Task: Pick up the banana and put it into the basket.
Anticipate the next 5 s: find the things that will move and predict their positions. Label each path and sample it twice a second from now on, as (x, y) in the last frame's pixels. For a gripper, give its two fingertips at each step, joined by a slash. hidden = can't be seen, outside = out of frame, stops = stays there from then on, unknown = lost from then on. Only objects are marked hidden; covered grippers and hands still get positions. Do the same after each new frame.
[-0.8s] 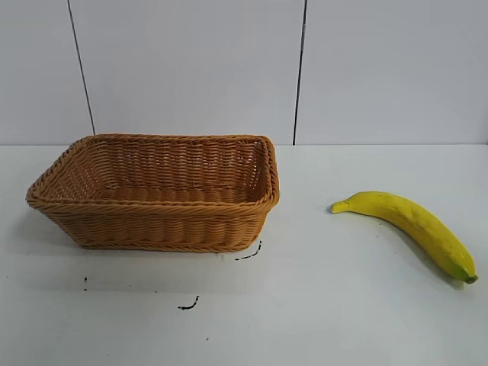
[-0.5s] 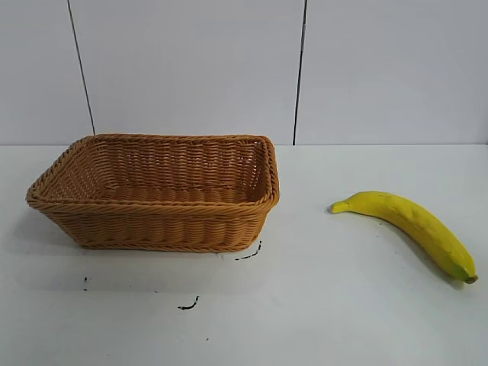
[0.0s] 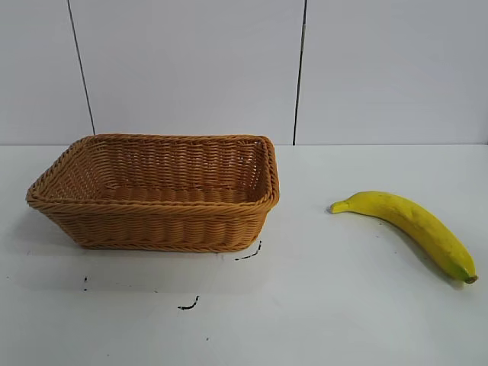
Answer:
yellow banana: (414, 223) (414, 223) (414, 223) (414, 223) (414, 223) (414, 223) (415, 218) (418, 154) (401, 75) (269, 76) (179, 111)
black robot gripper: outside outside outside (438, 138)/(483, 122) (406, 190)/(459, 172) (396, 223)/(445, 206) (403, 231)/(431, 216) (409, 168)/(439, 152) (392, 89)/(422, 73) (265, 93)/(282, 76) (178, 127)/(189, 111)

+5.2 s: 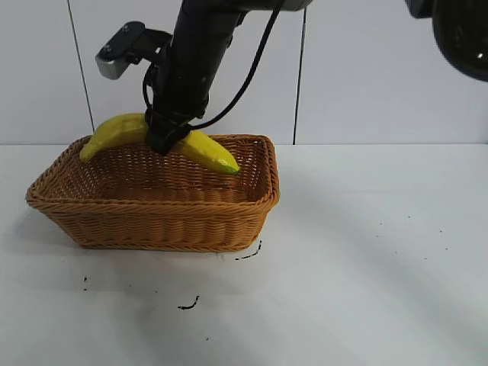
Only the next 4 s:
yellow banana: (162, 140) (171, 160) (176, 173) (180, 186) (181, 191) stops
black robot gripper: (161, 154)/(173, 138) (170, 174)/(181, 158) (210, 148)/(239, 134) (254, 115)/(303, 104) (334, 99)/(392, 96) (395, 117)/(462, 120) outside outside outside

